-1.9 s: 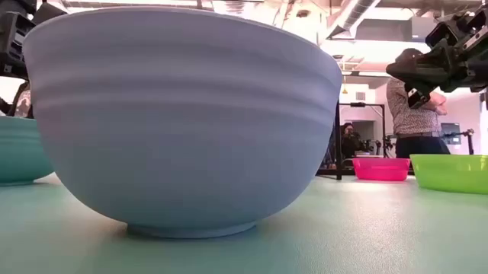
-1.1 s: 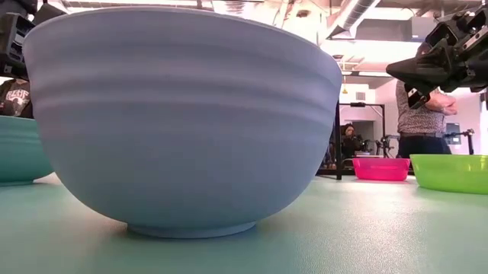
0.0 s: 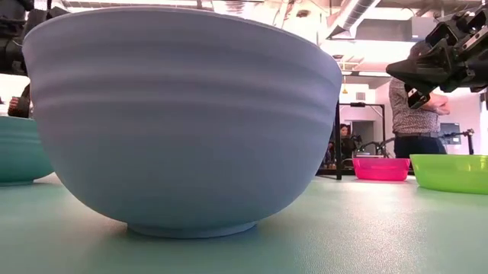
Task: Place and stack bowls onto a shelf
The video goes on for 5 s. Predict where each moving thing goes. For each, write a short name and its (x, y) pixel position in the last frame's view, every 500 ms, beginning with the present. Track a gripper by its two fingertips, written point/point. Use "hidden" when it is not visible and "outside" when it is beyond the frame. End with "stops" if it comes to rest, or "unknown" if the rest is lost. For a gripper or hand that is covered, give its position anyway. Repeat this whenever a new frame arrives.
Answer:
robot's left gripper: (132, 60)/(132, 60) (135, 57)/(135, 57) (131, 48)/(132, 45) (125, 51)/(129, 40) (125, 38)/(132, 29) (102, 66)/(114, 66) (97, 98)/(108, 100) (96, 121)/(106, 125) (101, 133)/(107, 135) (93, 142)/(97, 143) (96, 135)/(97, 135)
robot's right gripper: (387, 73)/(386, 75) (386, 57)/(385, 60) (375, 80)/(375, 83) (376, 65)/(376, 68) (358, 33)/(360, 45) (332, 19)/(340, 34) (324, 16)/(334, 30) (316, 22)/(327, 35) (319, 25)/(330, 38) (320, 26)/(330, 38) (325, 32)/(334, 42)

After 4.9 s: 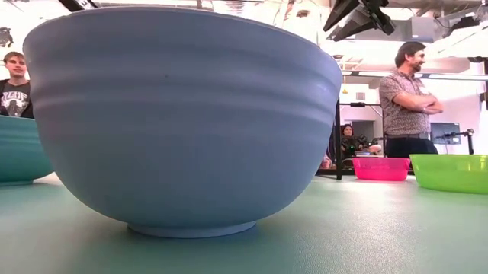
robot's left gripper: (96, 137)/(97, 137) (75, 112)/(75, 112) (70, 85)/(70, 85) (131, 44)/(131, 44) (171, 51)/(171, 51) (178, 75)/(178, 75) (185, 74)/(187, 73) (191, 87)/(192, 87) (186, 77)/(187, 76) (174, 35)/(179, 31) outside
robot's right gripper: (324, 31)/(334, 41) (324, 39)/(333, 48) (319, 44)/(324, 50) (321, 40)/(324, 42) (326, 22)/(329, 25) (331, 15)/(334, 20) (329, 23)/(333, 27) (327, 22)/(330, 26) (324, 28)/(328, 32) (294, 44)/(298, 49) (255, 32)/(265, 45)

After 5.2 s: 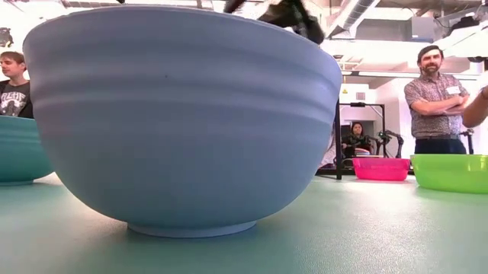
teal bowl: (11, 149) (11, 149) (11, 149) (11, 149) (11, 149) (11, 149) (11, 146) (13, 139) (17, 115) (55, 33) (91, 36)
robot's right gripper: (223, 19)/(238, 41) (168, 16)/(188, 41) (150, 49)/(167, 70) (95, 84)/(116, 105) (79, 96)/(108, 122) (71, 125)/(100, 149) (83, 133)/(95, 144) (92, 143)/(94, 144) (104, 119)/(106, 120) (161, 56)/(162, 57) (191, 45)/(192, 45)

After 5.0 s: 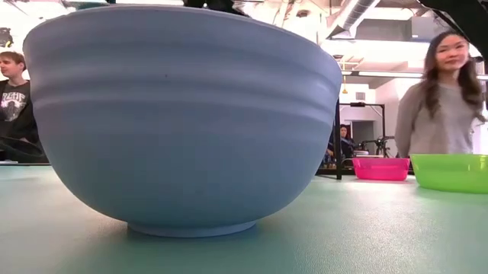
teal bowl: (91, 36) (116, 25) (134, 22) (165, 14) (196, 7) (207, 10) hidden hidden hidden hidden hidden
robot's left gripper: outside (137, 11)/(139, 6) (144, 14)/(144, 14) (160, 4)/(160, 4) outside (190, 32)/(190, 32) (200, 66)/(200, 66) (197, 79)/(197, 79) (192, 80)/(193, 80) (191, 78)/(198, 73) (187, 36)/(194, 28)
robot's right gripper: (191, 45)/(192, 45) (198, 33)/(199, 34) (200, 17)/(207, 21) outside outside outside outside outside outside outside outside

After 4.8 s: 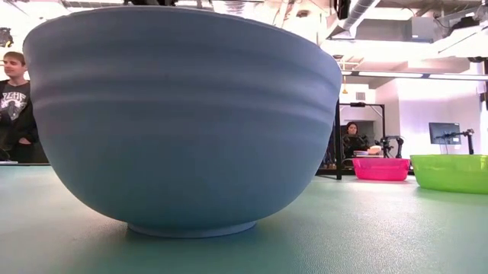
robot's left gripper: (188, 58)/(195, 53) (182, 18)/(192, 8) outside outside outside outside outside outside outside outside outside
robot's right gripper: outside outside/(298, 2) outside outside outside/(254, 2) outside outside outside outside outside outside

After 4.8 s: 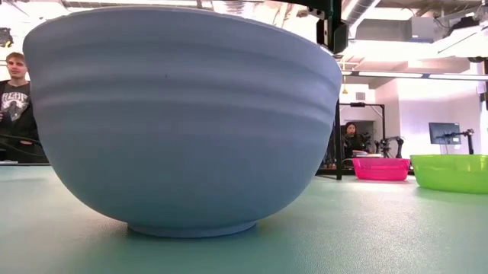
red bowl: hidden hidden hidden (187, 13) (198, 23) hidden hidden hidden hidden hidden hidden
robot's left gripper: outside outside (134, 16)/(134, 16) (175, 0)/(175, 0) (187, 44)/(187, 44) (191, 70)/(191, 70) (189, 64)/(194, 62) (187, 8)/outside (190, 63)/(190, 60) (197, 69)/(198, 67) (206, 40)/(207, 37)
robot's right gripper: outside outside/(269, 8) outside outside/(307, 11) (296, 7)/(301, 19) (297, 17)/(302, 28) (299, 25)/(305, 35) (298, 23)/(303, 34) (297, 24)/(301, 35) (301, 23)/(304, 36) (298, 27)/(302, 45)

